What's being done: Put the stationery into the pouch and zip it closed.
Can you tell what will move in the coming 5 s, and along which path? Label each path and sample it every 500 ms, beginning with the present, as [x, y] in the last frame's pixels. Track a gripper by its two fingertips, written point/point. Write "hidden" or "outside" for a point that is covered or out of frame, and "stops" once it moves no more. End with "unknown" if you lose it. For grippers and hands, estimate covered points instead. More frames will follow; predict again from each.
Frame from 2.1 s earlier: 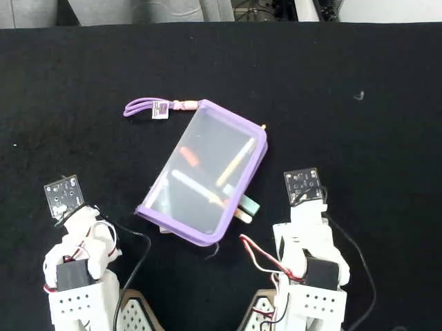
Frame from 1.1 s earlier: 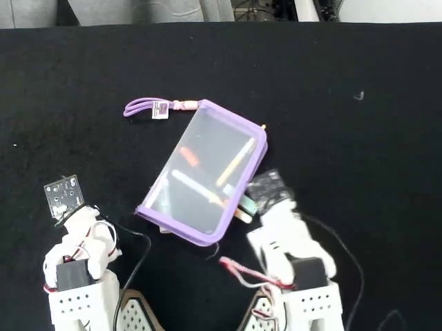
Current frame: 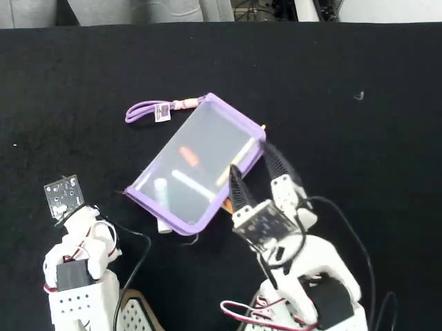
right gripper: [232, 164]/[261, 141] [183, 134]/[201, 114] [160, 136]/[173, 113] [160, 135]/[170, 111] [157, 133]/[167, 108] [157, 132]/[165, 106] [157, 131]/[164, 105] [155, 123]/[161, 104] [154, 119]/[160, 104] [157, 128]/[164, 106] [162, 129]/[166, 111]

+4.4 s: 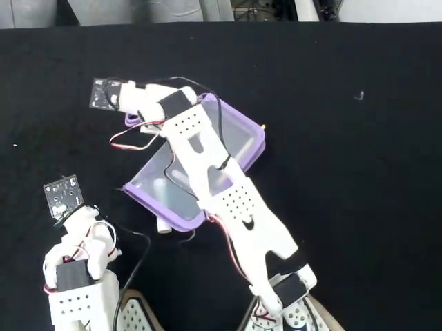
purple translucent zipper pouch: [196, 163] [200, 165] [208, 169] stops
left gripper: [83, 225]/[88, 223] [83, 225]/[88, 223] [83, 225]/[88, 223] [83, 225]/[88, 223] [83, 225]/[88, 223] [68, 197]/[73, 195] [50, 168]/[55, 166] [61, 146]/[66, 145] [110, 114]/[130, 119] [139, 103]/[162, 109] [142, 112]/[157, 123]
right gripper: [156, 128]/[163, 105] [162, 130]/[166, 110] [164, 125]/[166, 115] [156, 91]/[160, 84] [199, 42]/[205, 37] [216, 23]/[223, 18] [235, 19]/[242, 14] [248, 17]/[254, 12] stops

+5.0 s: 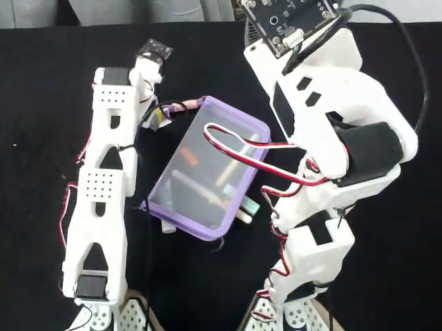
purple translucent zipper pouch: [208, 169] [197, 158] [187, 147] [169, 130] [137, 77] [143, 128] [147, 133] [184, 155] [196, 174] [193, 173] [198, 170]
left gripper: [142, 112]/[157, 123] [136, 72]/[149, 79] [130, 32]/[141, 35] [116, 0]/[125, 0] [81, 0]/[91, 0] [73, 0]/[85, 0] [94, 0]/[107, 4] [167, 20]/[177, 31] [179, 41]/[188, 55] [177, 67]/[185, 80] [177, 73]/[186, 86]
right gripper: [247, 17]/[254, 12] [253, 15]/[260, 10] [259, 12]/[265, 7] [281, 5]/[289, 3] [343, 0]/[351, 0] [301, 12]/[309, 10] [252, 122]/[260, 114] [250, 201]/[271, 170] [245, 190]/[268, 159] [217, 199]/[246, 167] [211, 191]/[240, 162]

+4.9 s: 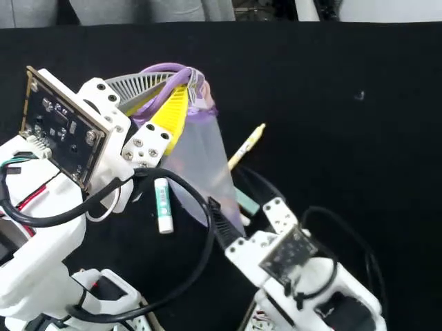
purple translucent zipper pouch: [197, 170] [202, 172] [201, 165] [192, 197] [204, 200] [221, 193] [222, 202] [220, 176] [218, 143] [214, 114] [206, 103]
left gripper: [177, 73]/[186, 85] [176, 74]/[185, 87] [202, 89]/[209, 104] [188, 95]/[196, 111] [229, 113]/[236, 129] [287, 135]/[293, 149] [305, 116]/[310, 131] [281, 77]/[287, 88] [246, 34]/[254, 39] [217, 1]/[227, 2] [211, 7]/[222, 11]
right gripper: [209, 197]/[238, 166] [217, 168]/[248, 143] [215, 167]/[244, 145] [218, 173]/[234, 159] [213, 196]/[236, 173] [206, 224]/[242, 188] [235, 213]/[269, 175] [246, 202]/[281, 168] [254, 193]/[289, 163] [259, 183]/[293, 157] [250, 176]/[283, 150]

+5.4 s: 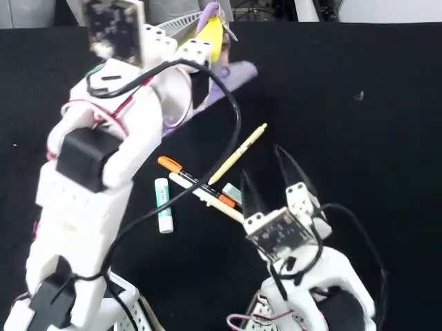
purple translucent zipper pouch: [200, 95] [206, 115] [209, 143] [211, 176] [211, 190] [211, 193] [213, 197] [198, 181] [197, 180] [201, 189] [199, 192]
left gripper: [206, 11]/[218, 18] [204, 44]/[218, 52] [214, 92]/[228, 104] [204, 129]/[212, 144] [186, 148]/[193, 164] [192, 155]/[200, 171] [209, 169]/[215, 185] [218, 168]/[225, 185] [222, 168]/[228, 185] stops
right gripper: [244, 170]/[275, 144] [238, 160]/[269, 135] [233, 166]/[263, 138] [232, 187]/[256, 156] [240, 213]/[255, 178] [235, 231]/[245, 193] [227, 232]/[235, 192] [212, 243]/[226, 202] [202, 237]/[219, 198] [195, 224]/[212, 188] [188, 218]/[204, 190]

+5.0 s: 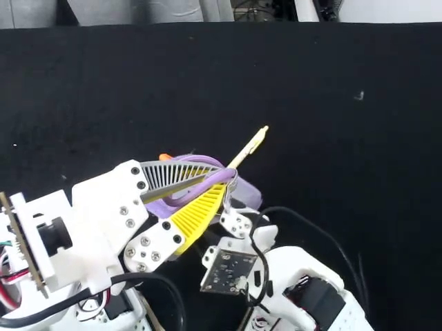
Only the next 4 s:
purple translucent zipper pouch: [199, 192] [223, 186] [246, 199] [271, 215] [296, 223] [305, 233] [309, 236] [307, 244] [304, 252]
left gripper: [222, 168]/[227, 184] [165, 158]/[173, 173] [130, 150]/[135, 167] [111, 133]/[116, 150] [92, 107]/[100, 120] [74, 85]/[81, 87] [94, 92]/[98, 94] [89, 99]/[94, 100] [84, 105]/[89, 106]
right gripper: [188, 218]/[204, 190] [215, 210]/[231, 187] [244, 223]/[259, 205] [260, 231]/[276, 215] [267, 226]/[283, 211] [266, 226]/[283, 211] [266, 228]/[283, 213] [273, 239]/[291, 223] [280, 249]/[300, 234]

